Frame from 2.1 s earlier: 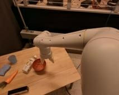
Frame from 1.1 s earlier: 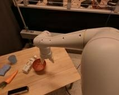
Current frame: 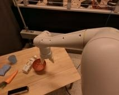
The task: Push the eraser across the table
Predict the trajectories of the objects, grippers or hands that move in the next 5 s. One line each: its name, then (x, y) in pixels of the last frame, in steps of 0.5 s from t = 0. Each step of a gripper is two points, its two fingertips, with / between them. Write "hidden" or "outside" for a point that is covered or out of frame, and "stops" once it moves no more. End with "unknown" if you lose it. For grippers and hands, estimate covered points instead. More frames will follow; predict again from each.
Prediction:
robot's right gripper: (41, 63)/(53, 61) (41, 63)/(53, 61) (41, 63)/(53, 61) (41, 63)/(53, 61) (41, 63)/(53, 61) (40, 62)/(51, 61) (32, 63)/(44, 60) (23, 65)/(35, 60) (17, 68)/(28, 62) (18, 73)/(28, 65) (18, 77)/(27, 68)

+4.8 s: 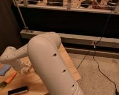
black eraser: (18, 91) (18, 91) (18, 91) (19, 92) (20, 94) hidden hidden hidden hidden hidden hidden
robot's right gripper: (18, 75)/(28, 67) (19, 79)/(27, 69) (18, 83)/(25, 72) (17, 88)/(24, 77) outside/(21, 89) outside outside outside/(17, 88) outside/(17, 93) outside outside

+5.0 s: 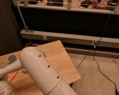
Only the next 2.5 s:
robot's right gripper: outside outside (13, 94)/(17, 83) (13, 92)/(17, 80) stops

